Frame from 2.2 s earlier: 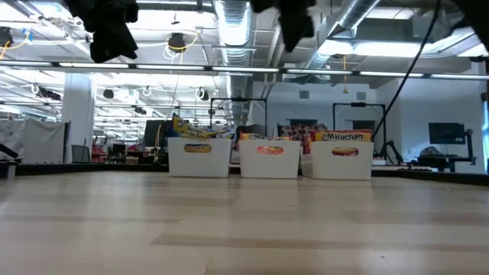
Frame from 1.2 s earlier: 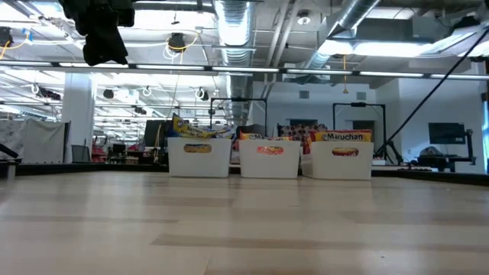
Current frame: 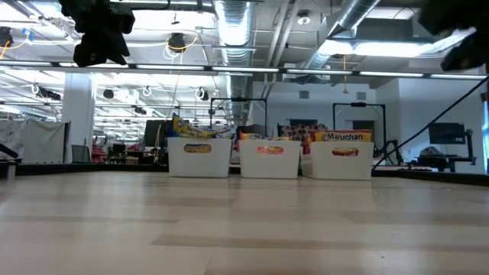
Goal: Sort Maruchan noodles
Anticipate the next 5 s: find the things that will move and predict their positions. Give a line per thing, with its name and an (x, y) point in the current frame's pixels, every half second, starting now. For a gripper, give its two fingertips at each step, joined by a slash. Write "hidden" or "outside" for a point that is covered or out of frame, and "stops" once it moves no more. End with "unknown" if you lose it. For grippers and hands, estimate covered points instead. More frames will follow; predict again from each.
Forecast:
red Maruchan ramen packet: hidden hidden hidden hidden hidden (472, 157) (401, 124) (318, 86) (324, 103) (332, 123) (333, 129)
robot's left gripper: (126, 62)/(128, 55) (126, 66)/(129, 60) (125, 68)/(129, 62) (125, 70)/(129, 64) (125, 70)/(128, 65) (125, 70)/(128, 65) (125, 70)/(128, 65) (135, 70)/(138, 66) (149, 61)/(152, 57) (148, 61)/(151, 58) (146, 63)/(149, 60)
robot's right gripper: outside outside outside outside outside outside (367, 108)/(366, 108) (322, 77)/(322, 77) (327, 99)/(327, 99) (340, 114)/(340, 114) (335, 123)/(335, 123)

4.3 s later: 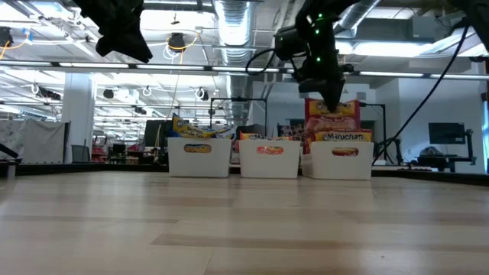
red Maruchan ramen packet: (332, 121) (333, 127) (333, 132) (334, 137) (335, 138) (336, 140) (337, 141) (337, 142) stops
robot's right gripper: (335, 110)/(335, 110) (332, 121)/(332, 121) (350, 127)/(350, 126) (337, 133)/(337, 133) (338, 136)/(338, 136) (340, 130)/(344, 129) (311, 112)/(316, 112) (315, 129)/(319, 129) (326, 148)/(330, 147) (320, 135)/(325, 136) (311, 107)/(315, 109)

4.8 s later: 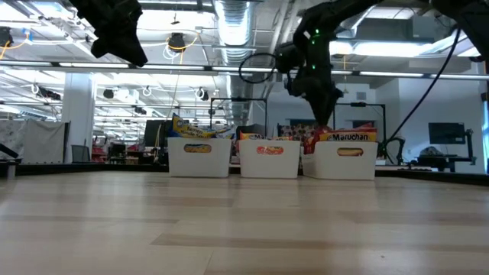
orange chicken Maruchan ramen packet: hidden hidden hidden hidden hidden hidden hidden hidden hidden (110, 171) (165, 161)
robot's left gripper: (144, 65)/(146, 62) (131, 82)/(134, 79) (102, 79)/(107, 67) outside outside outside outside outside outside (148, 149)/(148, 149) (195, 123)/(195, 123)
robot's right gripper: (320, 126)/(325, 126) (309, 84)/(313, 86) (315, 54)/(319, 57) (315, 47)/(318, 50) (315, 45)/(316, 48) (315, 45)/(316, 48) (315, 45)/(316, 48) (315, 45)/(317, 48) (315, 45)/(316, 48) (314, 42)/(315, 46) (313, 21)/(314, 30)

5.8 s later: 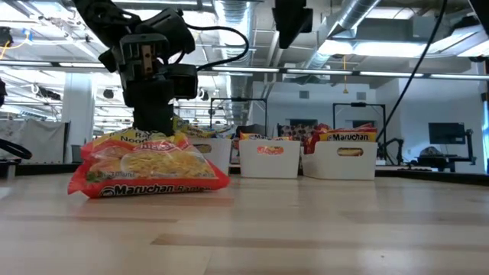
orange chicken Maruchan ramen packet: (146, 164) (145, 164) (151, 164) (152, 163) (151, 162) (155, 158) (158, 157) (167, 156) (209, 131) (250, 106) (280, 116)
robot's left gripper: (170, 134)/(170, 134) (169, 132)/(169, 132) (175, 136)/(175, 136) (177, 133)/(177, 133) (177, 130)/(177, 130) (181, 121)/(181, 121) (186, 118)/(186, 118) (191, 119)/(191, 119) (203, 86)/(203, 86) (203, 47)/(203, 47) (201, 52)/(201, 52)
robot's right gripper: (283, 32)/(286, 50) (321, 43)/(324, 51) (328, 39)/(331, 51) (306, 92)/(307, 103) (247, 95)/(246, 105) (208, 107)/(209, 124) (185, 118)/(188, 138) (187, 138)/(191, 150) (205, 132)/(206, 133) (258, 83)/(258, 83) (282, 99)/(282, 99)

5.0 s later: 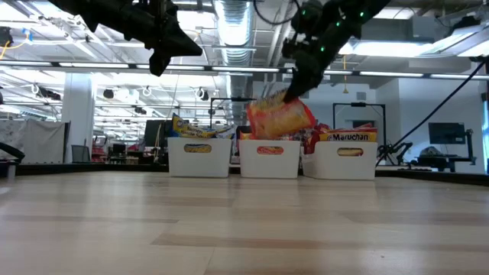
orange chicken Maruchan ramen packet: (280, 116) (267, 135) (270, 144) stops
robot's left gripper: (201, 52)/(201, 52) (201, 55)/(201, 55) (198, 62)/(198, 62) (198, 62)/(198, 62) (172, 24)/(172, 24) (126, 18)/(126, 18) (124, 60)/(124, 60) (129, 87)/(129, 87) stops
robot's right gripper: (282, 99)/(282, 99) (266, 118)/(266, 118) (279, 135)/(279, 135) (281, 133)/(285, 135) (277, 101)/(284, 107) (267, 87)/(274, 95) (271, 76)/(277, 87) (299, 17)/(305, 27) outside (401, 32)/(396, 44) (401, 49)/(395, 59)

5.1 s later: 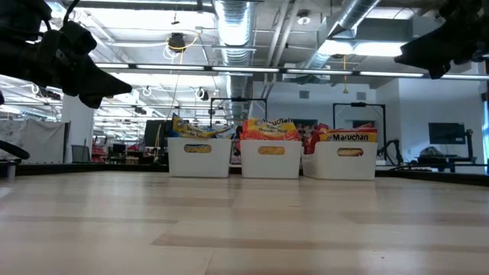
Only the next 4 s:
robot's right gripper: (400, 50)/(394, 60) (404, 56)/(394, 66) (420, 42)/(402, 58) (414, 46)/(399, 61) stops

